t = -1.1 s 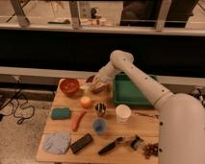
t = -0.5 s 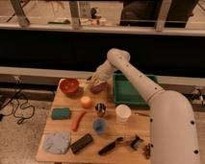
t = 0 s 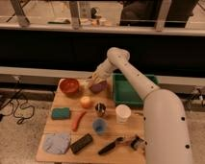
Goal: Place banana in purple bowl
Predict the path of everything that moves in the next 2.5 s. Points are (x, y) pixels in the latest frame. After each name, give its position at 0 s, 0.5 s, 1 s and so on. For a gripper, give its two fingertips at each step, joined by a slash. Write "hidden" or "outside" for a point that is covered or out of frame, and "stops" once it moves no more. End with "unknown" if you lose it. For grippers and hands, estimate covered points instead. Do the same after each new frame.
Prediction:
yellow banana: (88, 83) (88, 83) (88, 84) (91, 88) stops
robot's right gripper: (95, 84)/(92, 79) (95, 83)/(92, 79) (97, 87)/(90, 75) (99, 88)/(89, 73) stops

